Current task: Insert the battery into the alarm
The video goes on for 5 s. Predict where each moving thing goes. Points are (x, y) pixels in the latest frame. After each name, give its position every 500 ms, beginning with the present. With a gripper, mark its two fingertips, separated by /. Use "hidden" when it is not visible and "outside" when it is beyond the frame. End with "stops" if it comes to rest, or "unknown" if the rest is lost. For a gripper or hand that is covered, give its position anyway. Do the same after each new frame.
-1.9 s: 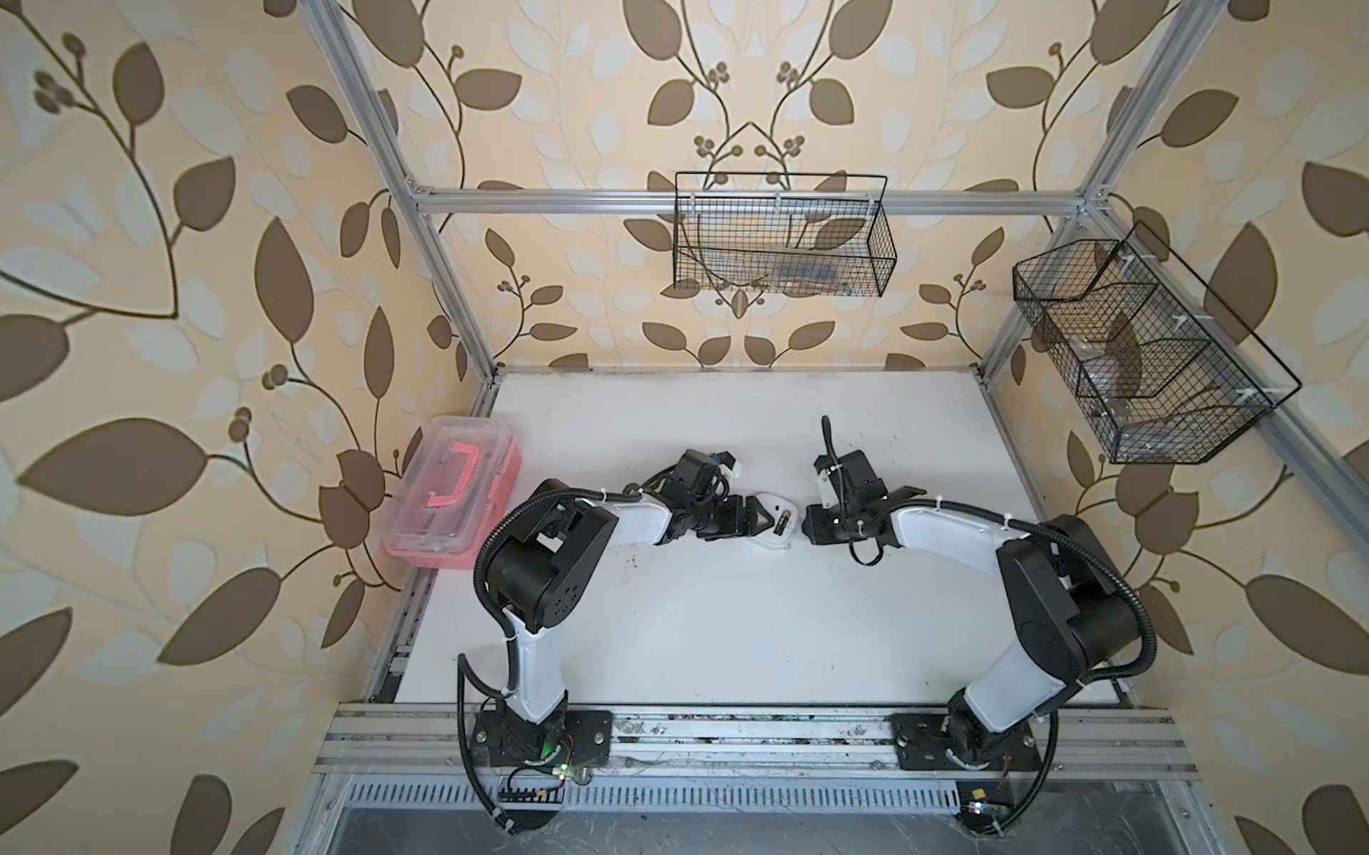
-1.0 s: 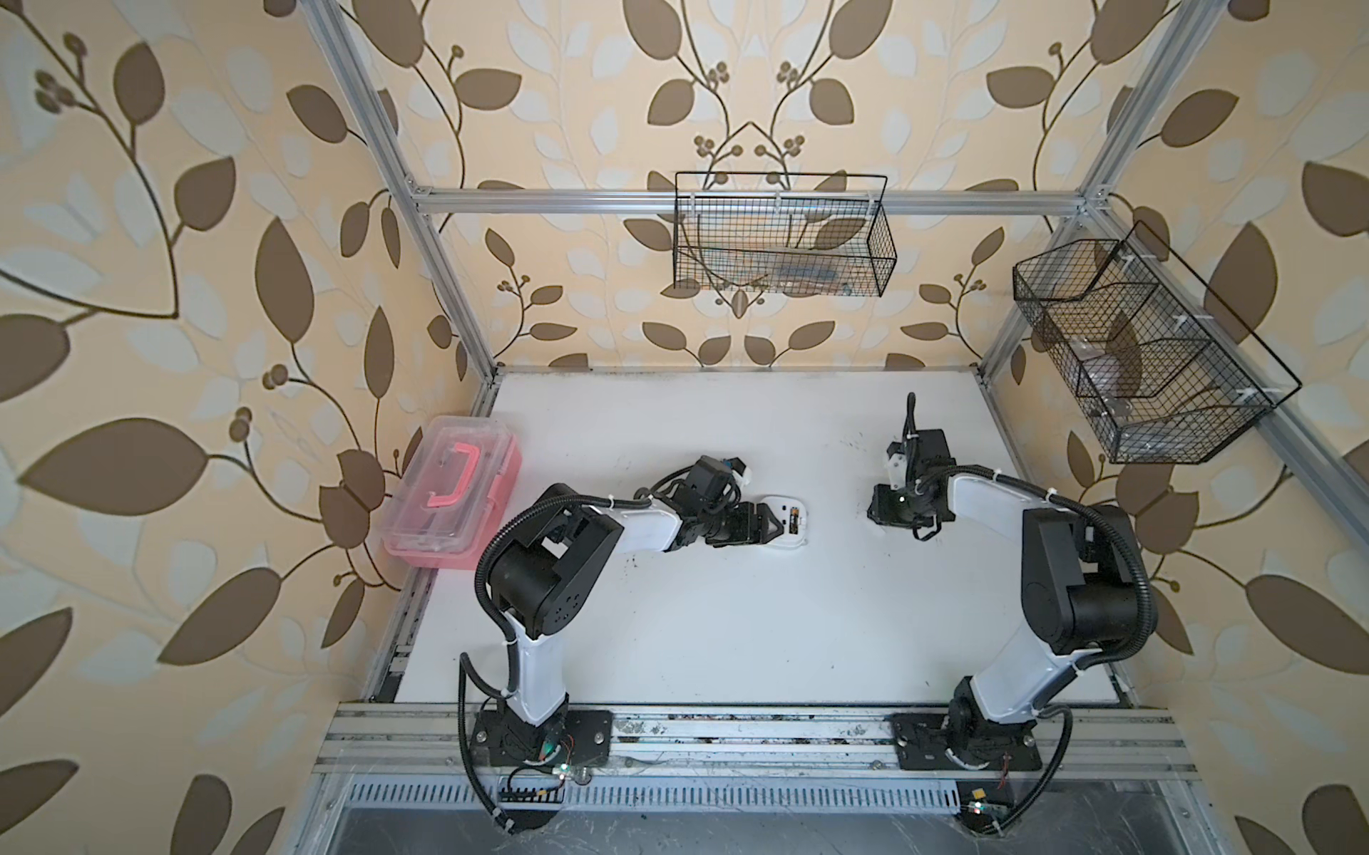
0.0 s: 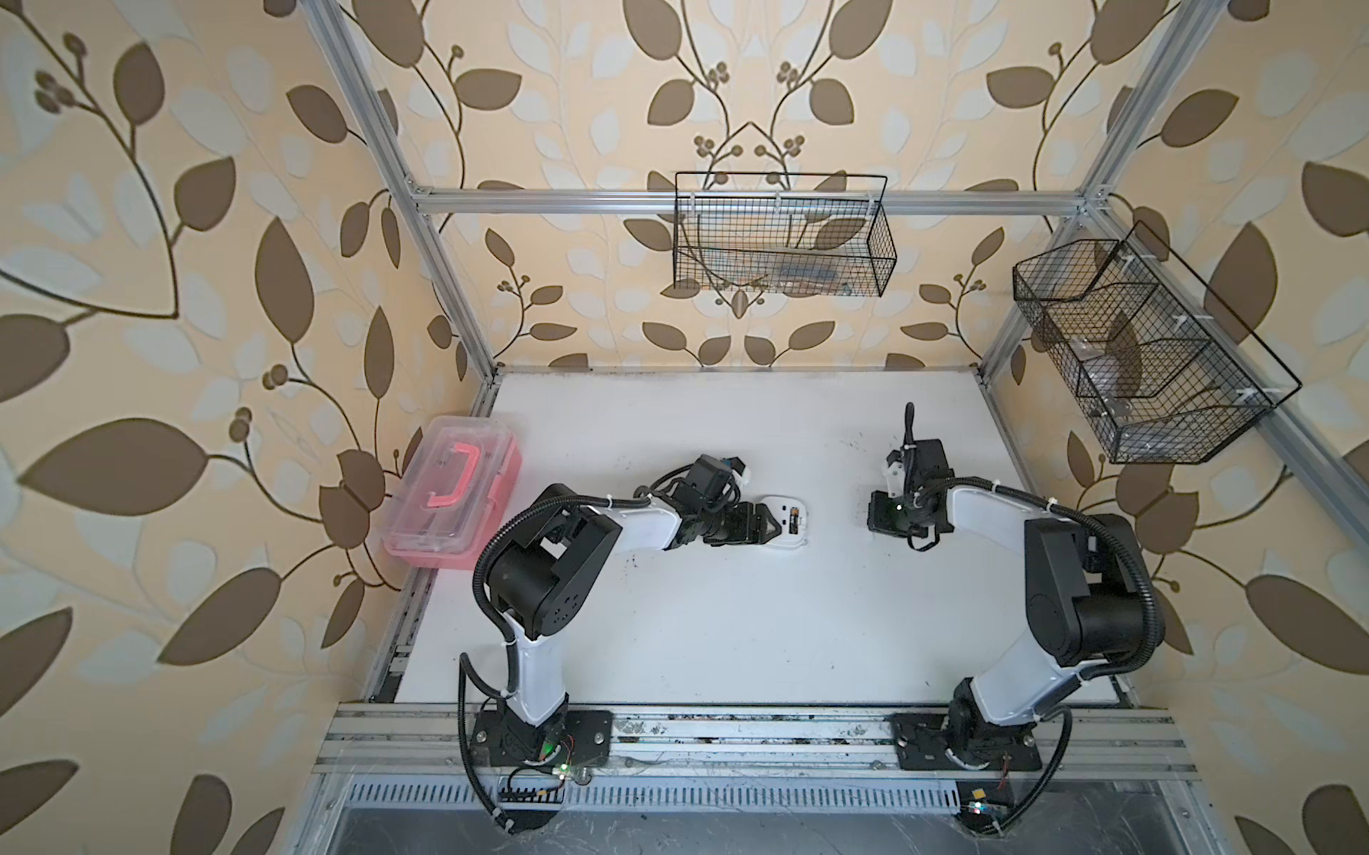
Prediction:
small white battery cover: (868, 526) (864, 532) (821, 522) (804, 517) stops
robot's right gripper: (868, 522)/(873, 523) (866, 527)/(867, 528) (828, 523)/(829, 523) (807, 517)/(808, 517) stops

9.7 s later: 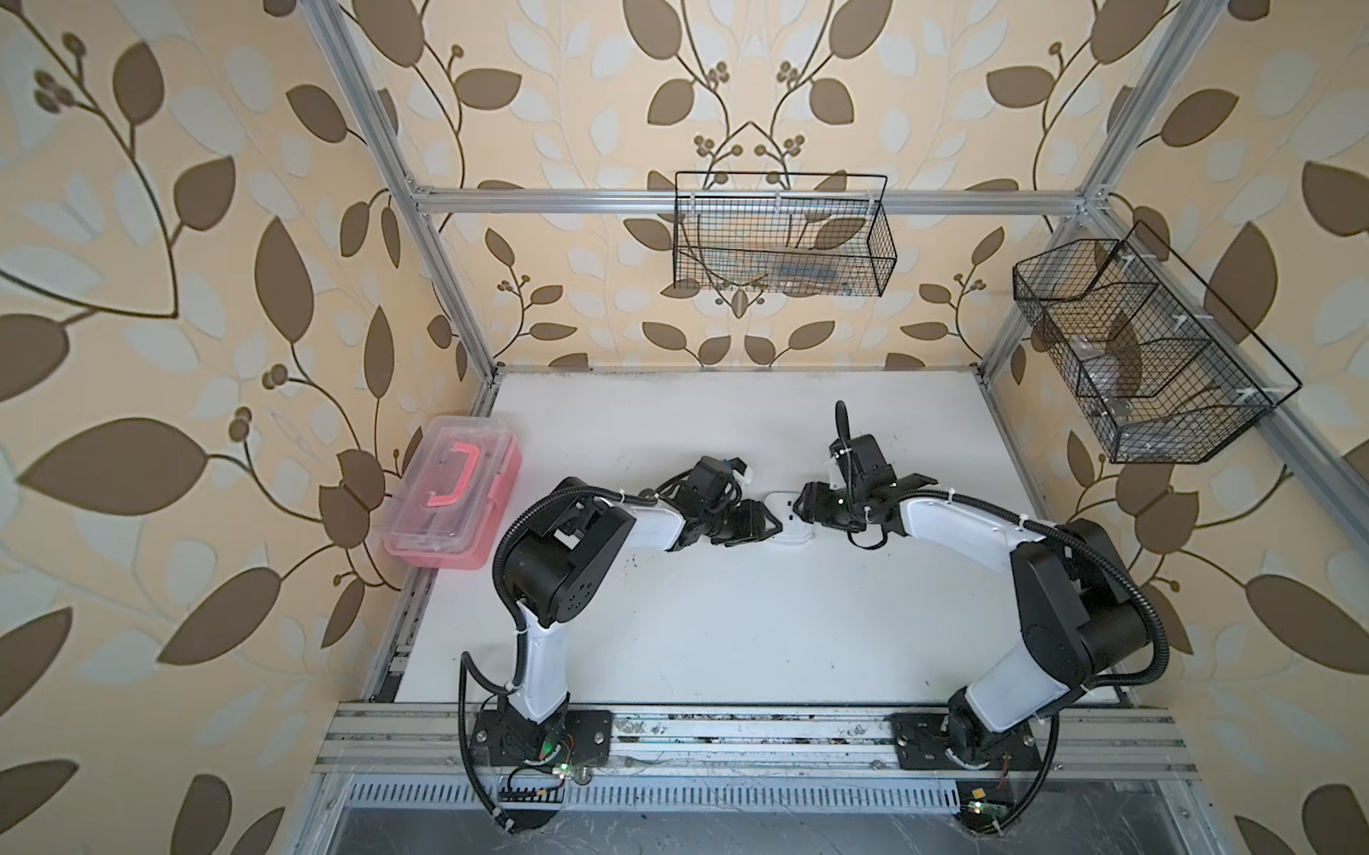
robot's left gripper: (763, 533)/(781, 529) (763, 533)/(781, 529) (761, 533)/(782, 529) (766, 533)/(791, 530) (753, 543)/(781, 543) (714, 516)/(745, 515) (703, 514)/(741, 518) (719, 481)/(747, 515) (751, 488)/(752, 536) (765, 505)/(763, 537) (761, 512)/(760, 536)
robot's right gripper: (795, 508)/(823, 514) (802, 509)/(817, 513) (804, 509)/(813, 511) (799, 492)/(839, 497) (797, 496)/(844, 495) (777, 525)/(825, 515) (777, 522)/(818, 513) (777, 520)/(814, 511) (778, 530)/(811, 521) stops

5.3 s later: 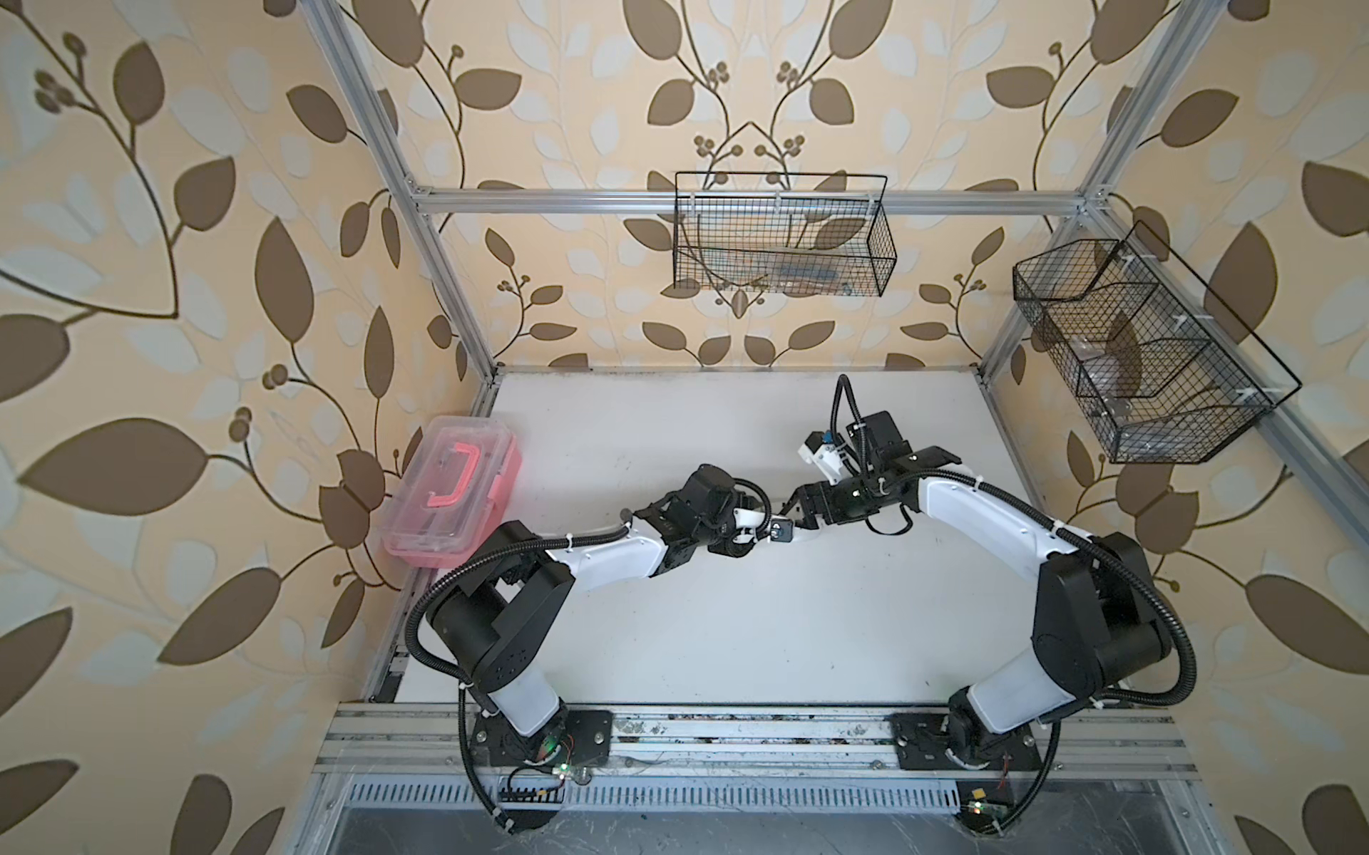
white alarm clock: (789, 524) (798, 559) (805, 587) (801, 595) (799, 598) (799, 595) (804, 588) (812, 588) (819, 588) (827, 581) (829, 576)
robot's left gripper: (762, 507)/(761, 530) (762, 519)/(762, 536) (747, 519)/(753, 551) (735, 525)/(750, 563) (732, 523)/(749, 565) (740, 535)/(748, 588) (785, 550)/(779, 606) (819, 565)/(798, 615) (829, 561)/(806, 610) (835, 557)/(815, 606) (834, 556)/(819, 605)
robot's right gripper: (779, 519)/(811, 514) (778, 510)/(810, 508) (789, 520)/(830, 517) (793, 594)/(839, 577) (791, 632)/(838, 607) (796, 615)/(844, 597) (840, 546)/(892, 552) (868, 540)/(916, 559) (862, 544)/(911, 560) (858, 539)/(905, 556) (861, 530)/(907, 548)

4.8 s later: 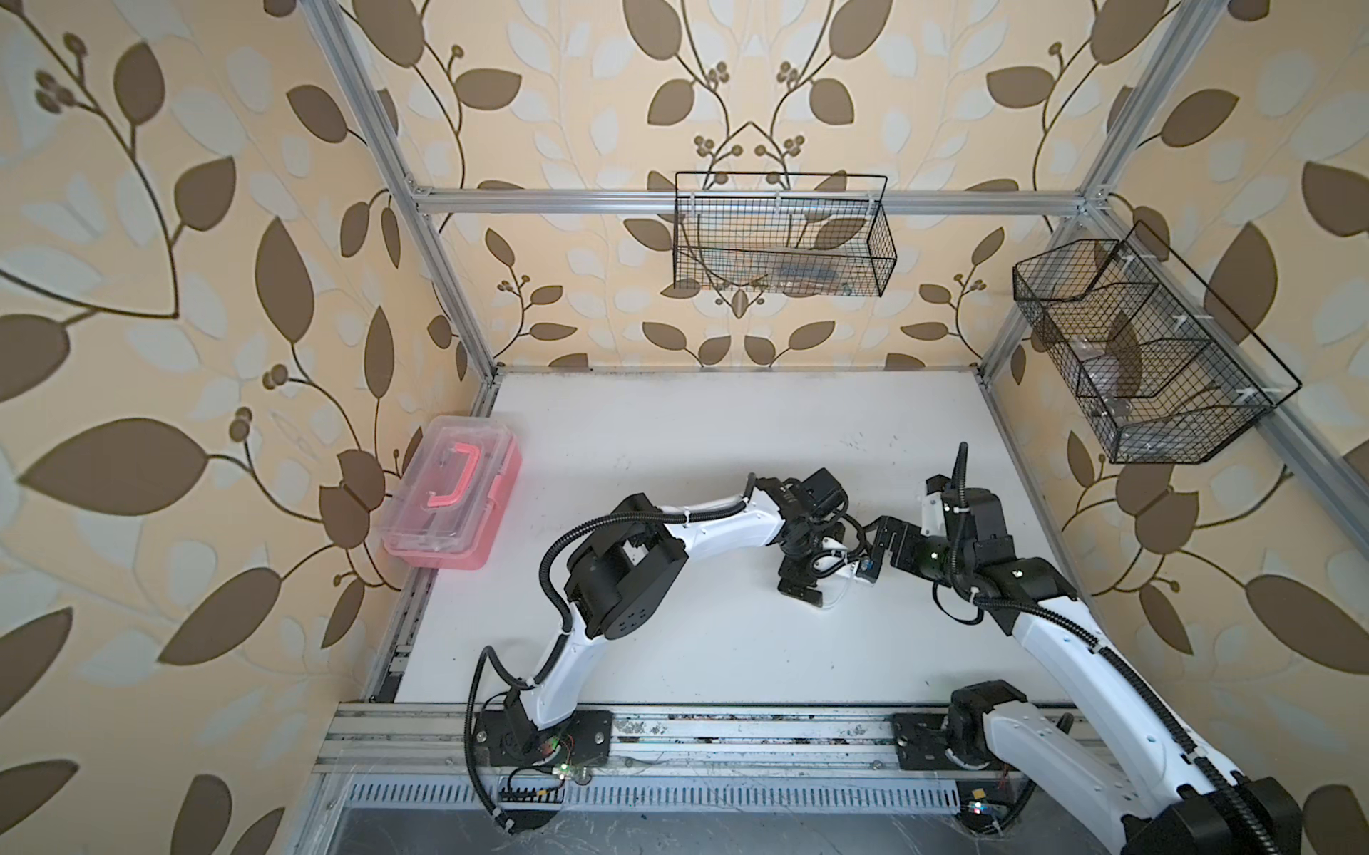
white alarm clock: (830, 577) (828, 574) (828, 573) (823, 567) (814, 553) (815, 545) (823, 544) (826, 545) (827, 544) (833, 534) (857, 530)
robot's left gripper: (835, 556)/(818, 604) (829, 556)/(820, 605) (826, 556)/(820, 604) (825, 548)/(825, 596) (807, 528)/(817, 572) (821, 520)/(835, 562) (831, 528)/(845, 570) (833, 530)/(847, 572) (832, 529)/(846, 570) (825, 506)/(845, 554) (779, 485)/(816, 524)
robot's right gripper: (858, 534)/(904, 551) (863, 526)/(909, 544) (863, 524)/(908, 543) (865, 528)/(904, 548) (857, 562)/(888, 589) (838, 560)/(859, 588) (838, 550)/(853, 574) (842, 552)/(851, 567) (842, 553)/(850, 565) (846, 535)/(857, 545) (866, 530)/(883, 538)

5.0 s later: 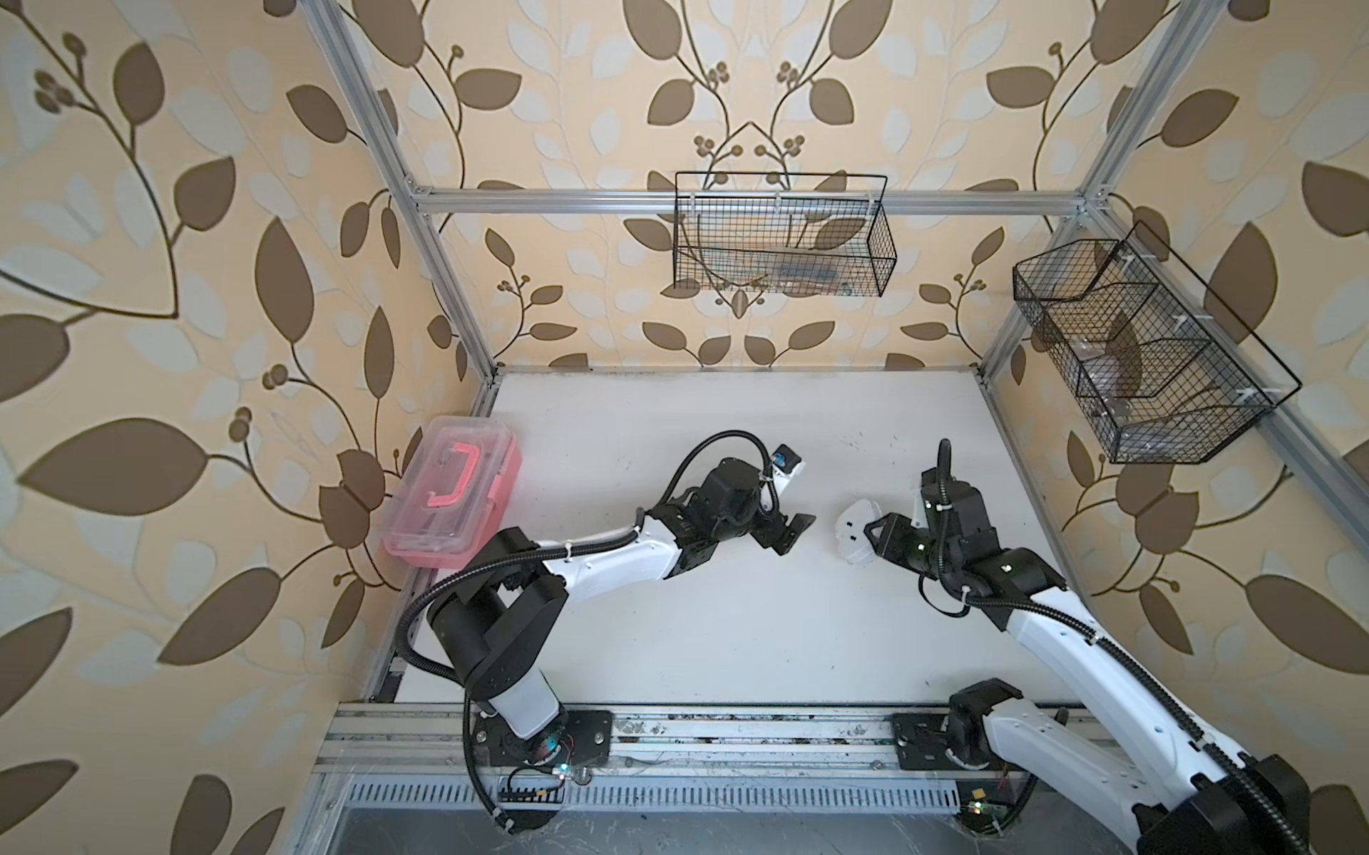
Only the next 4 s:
white alarm clock: (860, 530) (872, 540) (873, 544) (839, 529) (824, 520) stops
robot's left gripper: (773, 481)/(812, 519) (718, 490)/(766, 515) (698, 508)/(748, 530) (689, 521)/(739, 542) (673, 529)/(724, 546) (635, 510)/(690, 525) (520, 502)/(575, 490) (539, 517)/(590, 510) (540, 505)/(590, 498)
robot's right gripper: (867, 530)/(885, 538) (887, 536)/(909, 540) (867, 538)/(888, 537) (829, 526)/(850, 524) (794, 514)/(826, 510) (791, 475)/(850, 472) (927, 525)/(985, 543) (897, 502)/(953, 507) (891, 496)/(946, 498)

